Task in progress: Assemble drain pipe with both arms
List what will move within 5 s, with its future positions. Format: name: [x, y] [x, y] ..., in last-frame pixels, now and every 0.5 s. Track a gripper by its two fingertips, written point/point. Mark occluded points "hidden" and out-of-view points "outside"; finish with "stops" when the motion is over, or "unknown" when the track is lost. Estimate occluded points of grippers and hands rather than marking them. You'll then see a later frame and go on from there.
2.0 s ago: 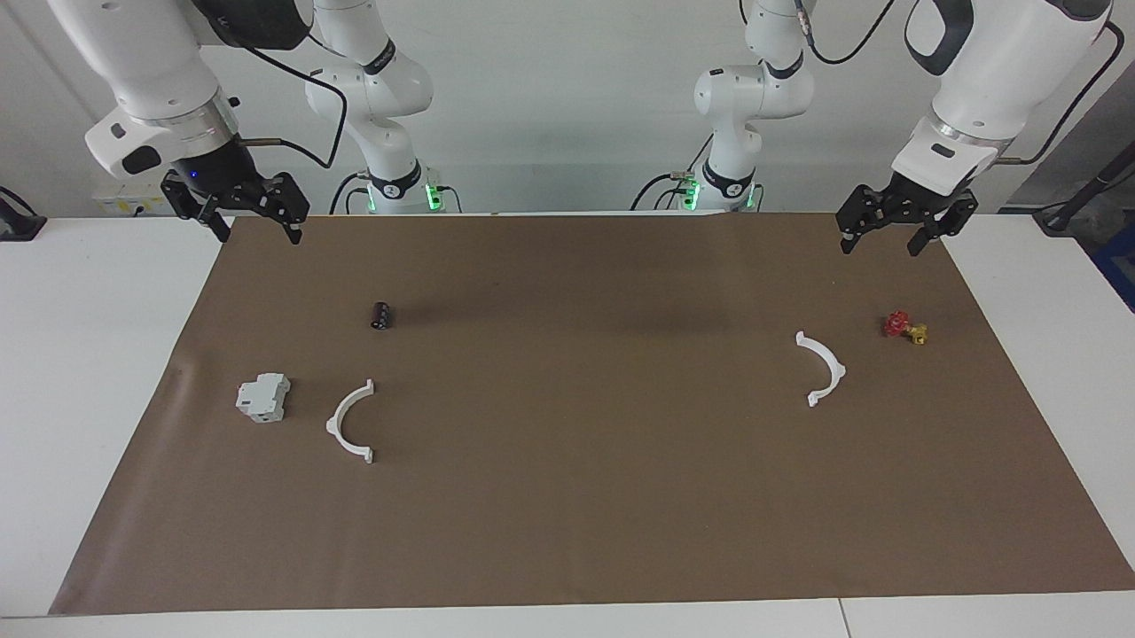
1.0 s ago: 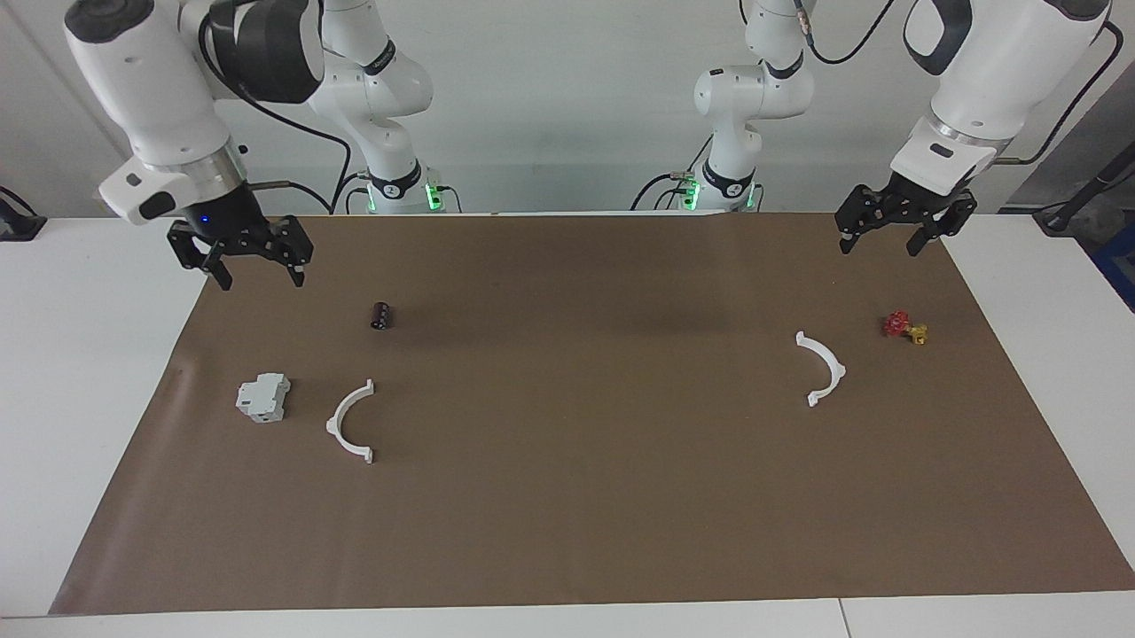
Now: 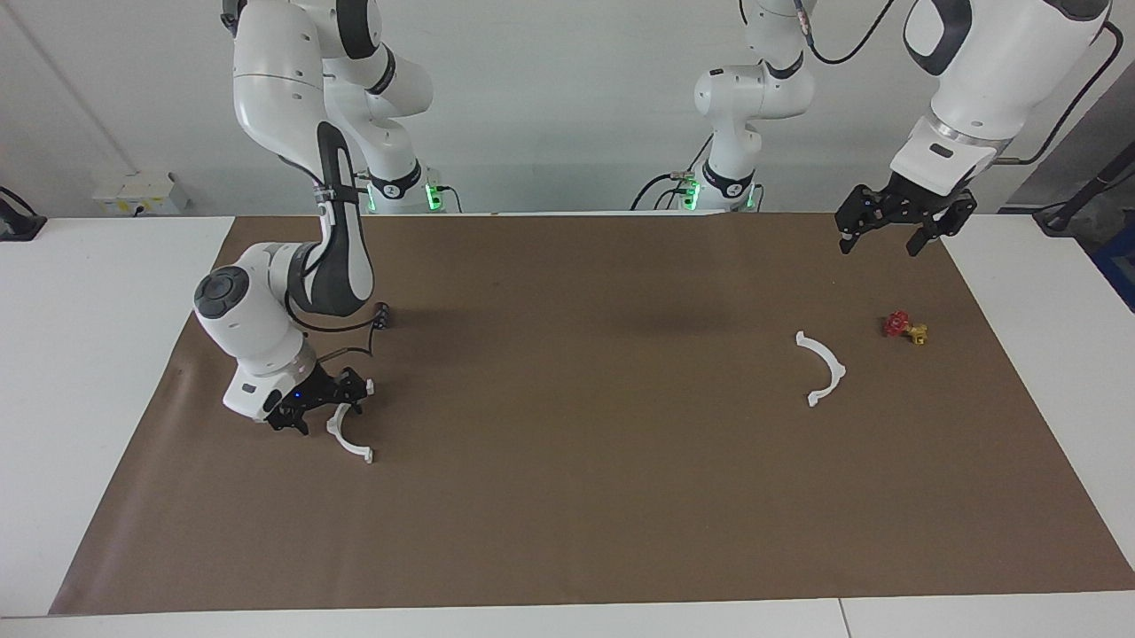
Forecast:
white half-ring pipe clamp: [349, 422] [350, 422] [373, 409] [494, 391] [557, 381] stops
robot's left gripper: [852, 246]/[915, 248] [852, 246]/[915, 248] [852, 246]/[915, 248] [852, 246]/[915, 248] [852, 246]/[915, 248] [852, 246]/[915, 248] [852, 246]/[915, 248] [852, 246]/[915, 248] [852, 246]/[915, 248] [846, 264]/[906, 264] [842, 293]/[893, 286]
robot's right gripper: [306, 430]/[357, 411] [323, 432]/[347, 423] [351, 421]/[362, 418] [485, 389]/[497, 388] [545, 387]/[556, 386] [548, 386]/[559, 385] [543, 386]/[554, 386] [543, 386]/[554, 386] [533, 381]/[567, 381] [450, 324]/[507, 326] [288, 283]/[348, 289]

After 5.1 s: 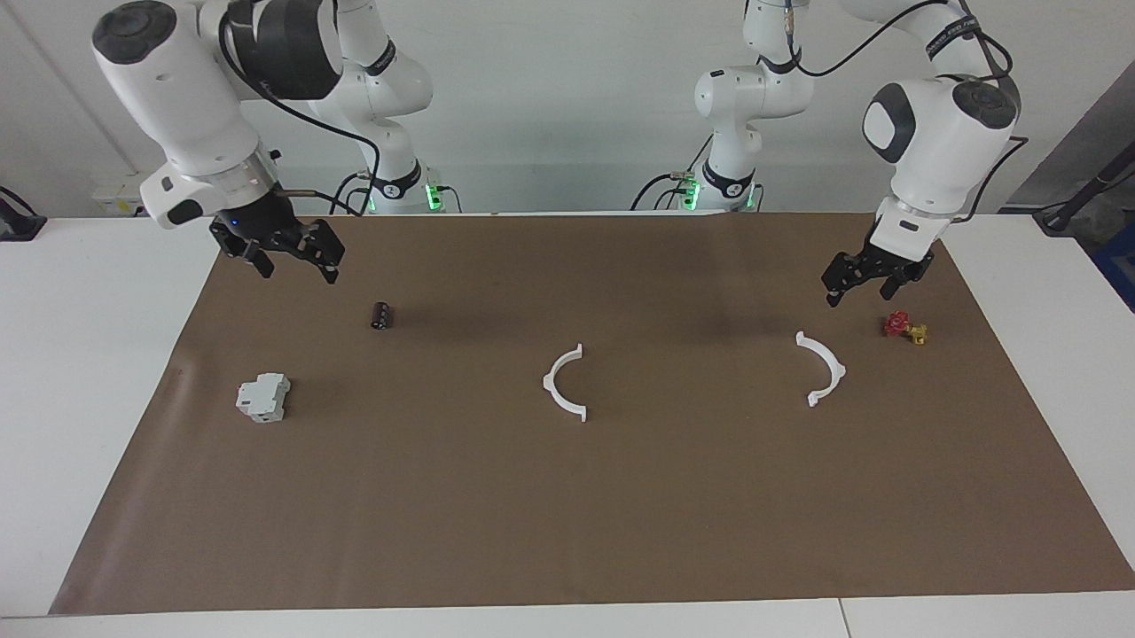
white half-ring pipe clamp: [823, 369] [823, 369] [823, 369] [823, 369] [823, 369] [823, 369] [822, 368] [801, 368] [736, 370] [669, 374] [634, 396]
robot's left gripper: [838, 302]/[888, 295] [826, 339]/[865, 325] [825, 348]/[861, 332] [816, 362]/[851, 346] [816, 362]/[851, 346] [816, 362]/[849, 347] [828, 358]/[831, 357] [817, 358]/[820, 357] [745, 358]/[747, 357] [665, 359]/[668, 357] [636, 384]/[639, 382]
robot's right gripper: [269, 270]/[329, 276] [230, 245]/[293, 249] [223, 226]/[289, 229] [237, 231]/[302, 233] stops

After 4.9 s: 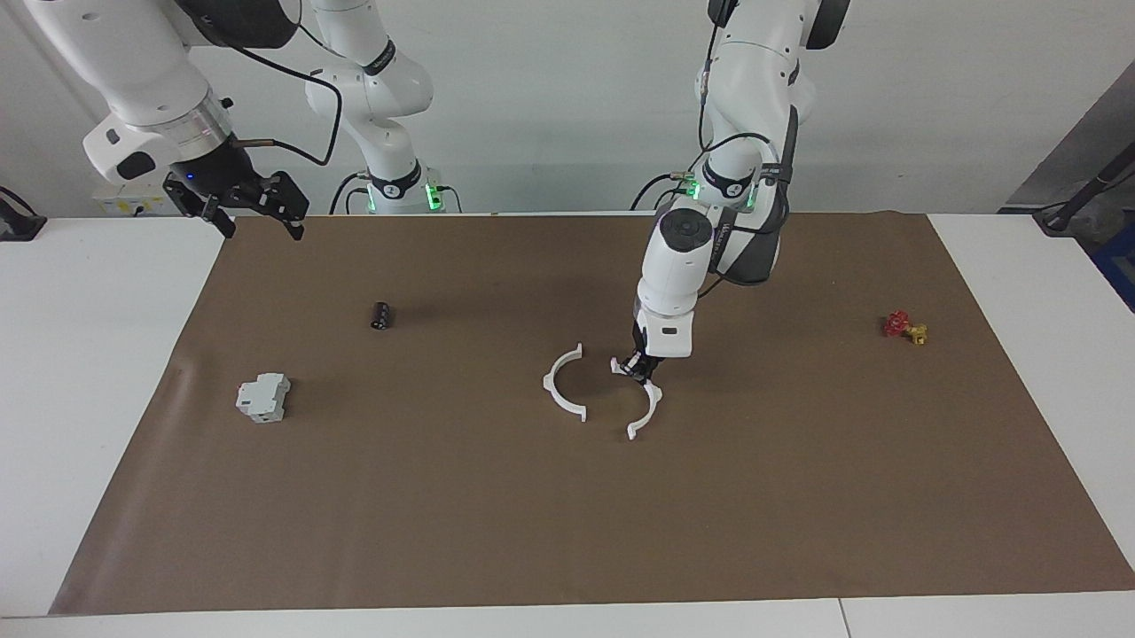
white half-ring pipe clamp: [638, 397] [619, 393] [616, 391] [614, 384] [614, 383] stops
robot's left gripper: [641, 383]/[644, 381] [621, 381]/[623, 379] [619, 380]/[621, 378] [617, 372]/[620, 370] [616, 370]/[619, 368] [615, 369]/[618, 367] [611, 368]/[613, 366] stops

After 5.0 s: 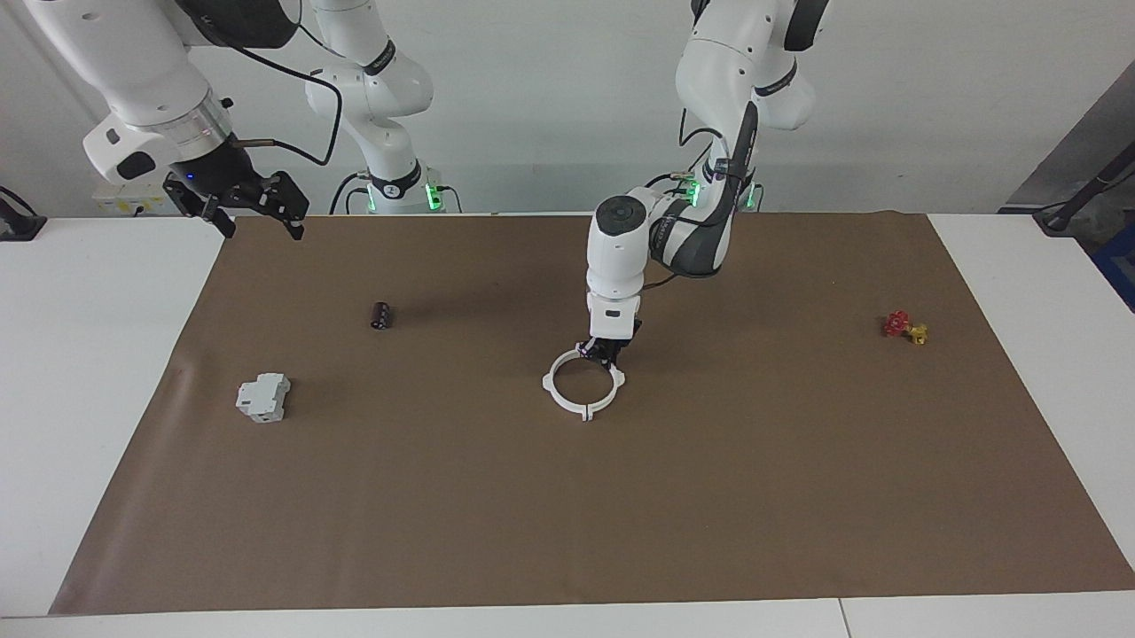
robot's left gripper: [606, 368]/[609, 366] [607, 369]/[609, 367] [607, 369]/[610, 367] [597, 376]/[622, 358] [596, 376]/[623, 357] [601, 375]/[636, 348] [681, 352]/[721, 325] [796, 314]/[845, 293] [858, 289]/[909, 270] [891, 284]/[944, 270] [863, 286]/[917, 276]
robot's right gripper: [232, 231]/[297, 233] [232, 231]/[297, 233] [232, 231]/[297, 233] [232, 231]/[297, 233] [232, 231]/[297, 233] [232, 231]/[297, 233] [232, 231]/[297, 233] [232, 231]/[297, 233] [232, 231]/[297, 233] [227, 233]/[292, 236] [208, 240]/[278, 240]

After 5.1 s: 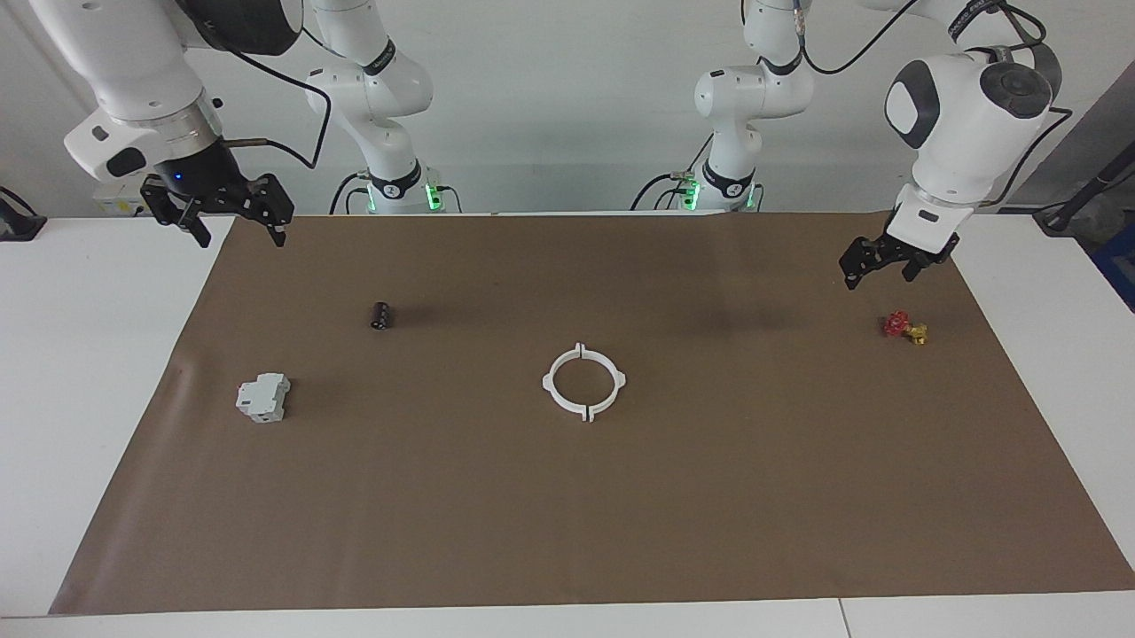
robot's left gripper: [856, 283]/[910, 275] [845, 274]/[897, 271] [848, 259]/[901, 255] [850, 260]/[902, 254] [848, 252]/[902, 248] [849, 232]/[904, 228] [856, 235]/[911, 231] [856, 240]/[912, 235] [855, 244]/[911, 239] [857, 251]/[913, 247] [857, 253]/[914, 248]

